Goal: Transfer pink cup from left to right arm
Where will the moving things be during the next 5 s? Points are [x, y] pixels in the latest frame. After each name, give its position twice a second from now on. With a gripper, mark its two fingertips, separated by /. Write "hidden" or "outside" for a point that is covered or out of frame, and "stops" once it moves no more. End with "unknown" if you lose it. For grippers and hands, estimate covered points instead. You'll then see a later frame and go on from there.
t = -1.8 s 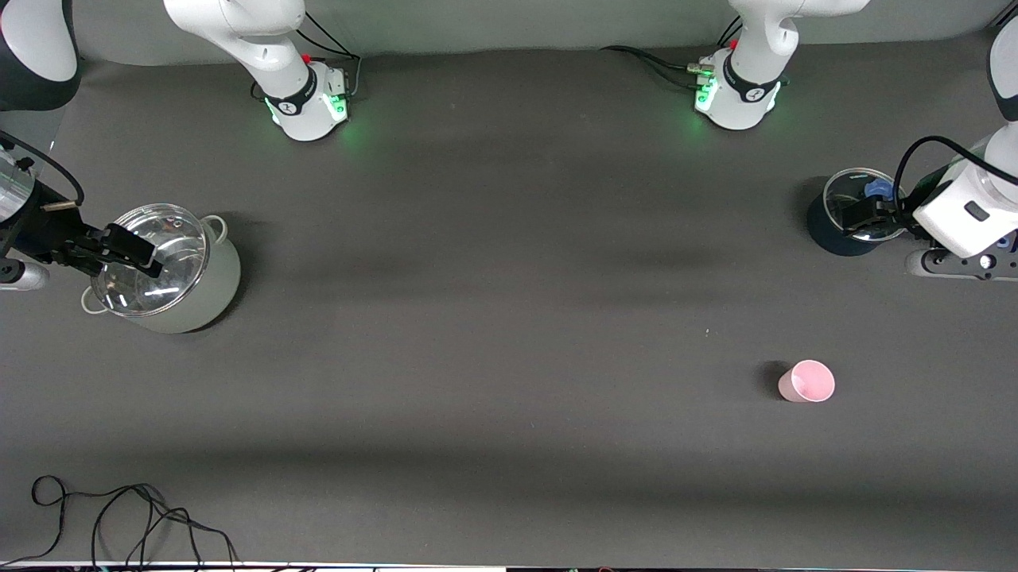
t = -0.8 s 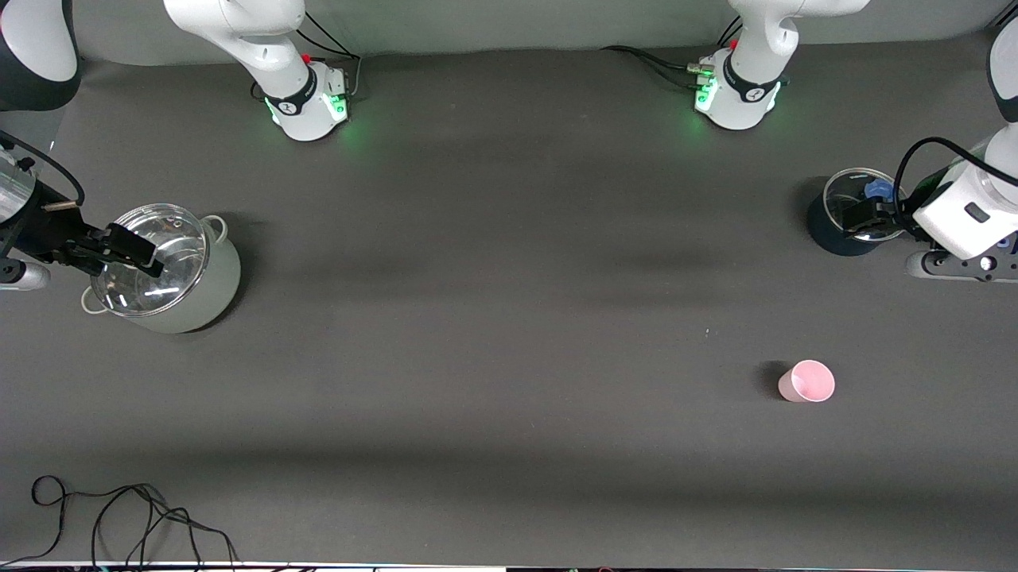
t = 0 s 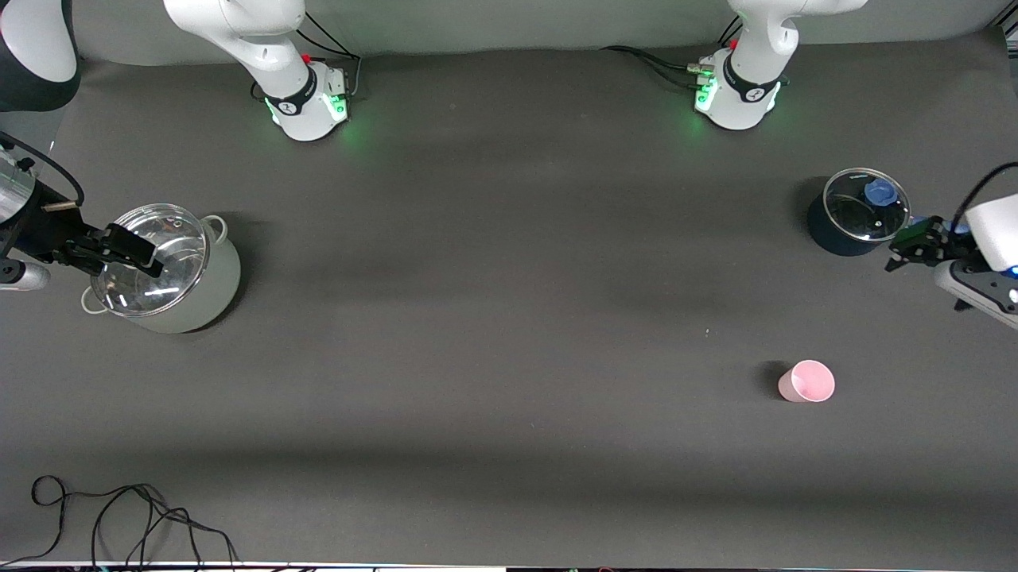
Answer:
robot's left gripper: [891, 267]/[954, 303] [923, 289]/[966, 340] [912, 307]/[937, 358] [901, 316]/[919, 366] [863, 320]/[880, 366] [834, 335]/[855, 376] [818, 340]/[839, 379] [797, 345]/[816, 386] [784, 356]/[805, 396] [778, 362]/[799, 401] [777, 372]/[791, 399]

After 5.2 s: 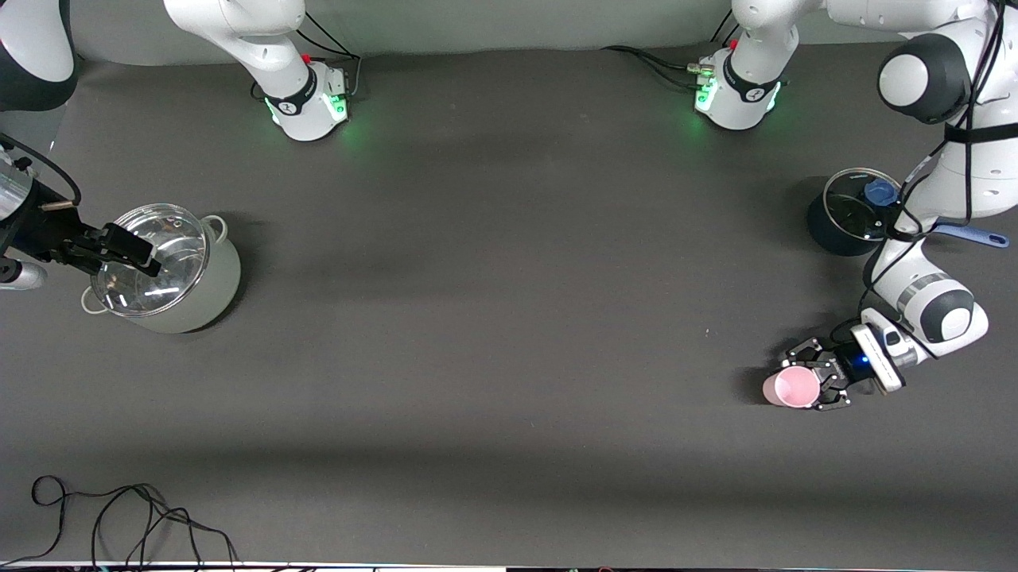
pink cup: [792, 388] [727, 375] [661, 361] [583, 319] [498, 235] [474, 210] [476, 211] [476, 211] [476, 211] [476, 211] [452, 226]
robot's left gripper: [773, 377]/[787, 405] [730, 380]/[744, 411] [658, 353]/[671, 387] [574, 308]/[586, 344] [495, 226]/[506, 262] [478, 207]/[488, 242] [478, 208]/[490, 244] [479, 209]/[490, 244] [479, 209]/[490, 244] [477, 207]/[489, 242] [482, 201]/[500, 253]
robot's right gripper: [101, 270]/[155, 271] [101, 270]/[155, 271] [118, 251]/[162, 267] [148, 207]/[178, 243] [258, 173]/[285, 218] [341, 136]/[364, 185] [411, 132]/[432, 184] [450, 156]/[469, 208] [459, 174]/[468, 197] [464, 187]/[464, 188] [450, 196]/[451, 198]

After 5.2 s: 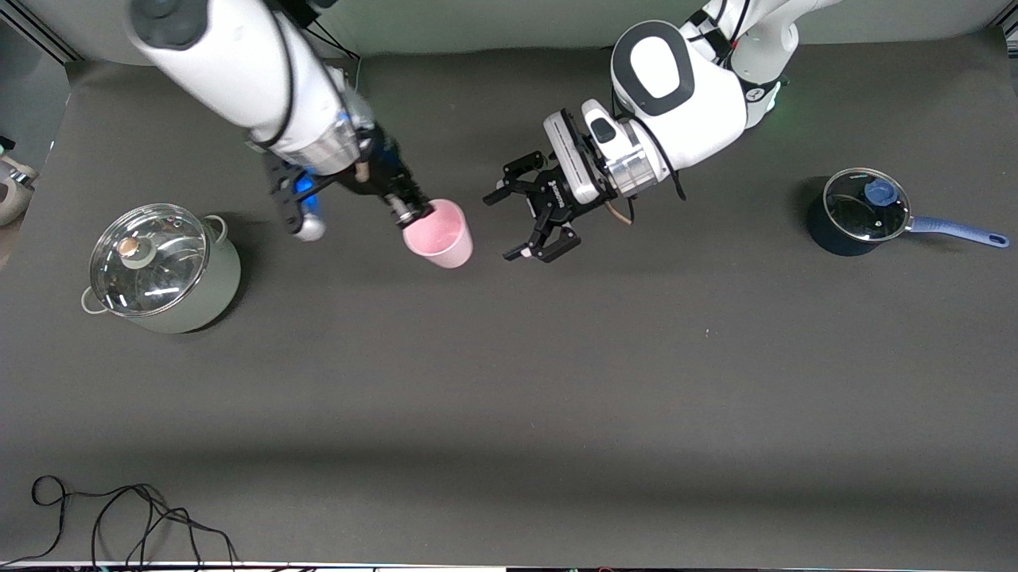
pink cup: [439, 234] [322, 238] [226, 245] [241, 280] [276, 310] [294, 323] stops
robot's left gripper: [485, 205]/[504, 257] [527, 244]/[551, 298] [600, 232]/[609, 288] [734, 198]/[739, 247] [836, 195]/[864, 236] [871, 202]/[920, 218] [895, 216]/[955, 225] [885, 227]/[949, 230] [890, 235]/[954, 237] [862, 233]/[926, 239] [855, 234]/[919, 240]
robot's right gripper: [428, 209]/[428, 211] [307, 218]/[308, 219] [199, 233]/[201, 234] [217, 280]/[218, 280] [258, 303]/[259, 303] [280, 317]/[281, 317] [267, 319]/[285, 325] [225, 298]/[268, 308] [137, 243]/[189, 247] [94, 234]/[153, 237] [91, 244]/[151, 248]

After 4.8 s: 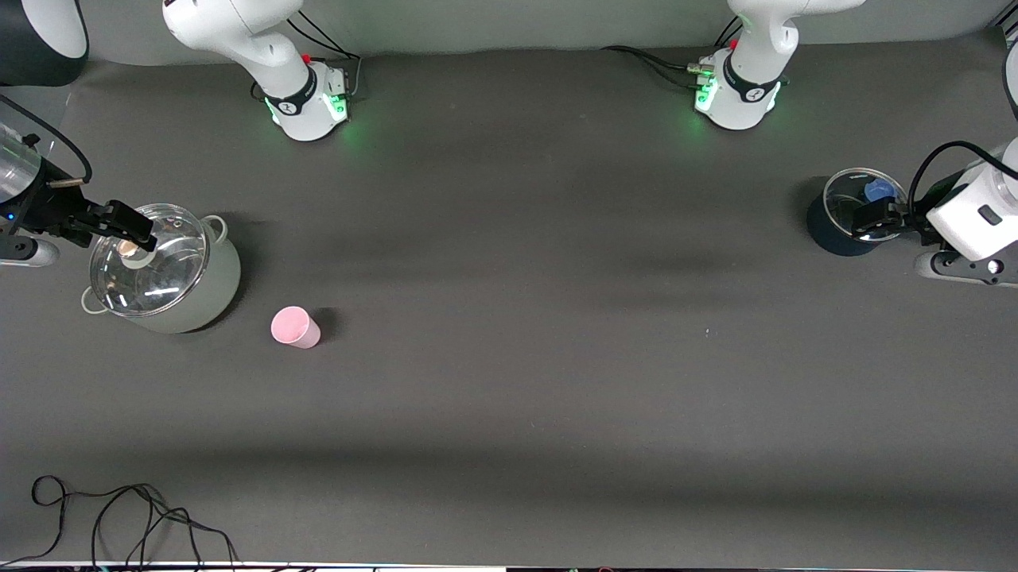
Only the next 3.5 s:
robot's right gripper: [92, 242]/[151, 246] [92, 244]/[151, 248] [91, 244]/[152, 248] [103, 253]/[165, 255] [97, 267]/[160, 269] [92, 278]/[155, 281] stops

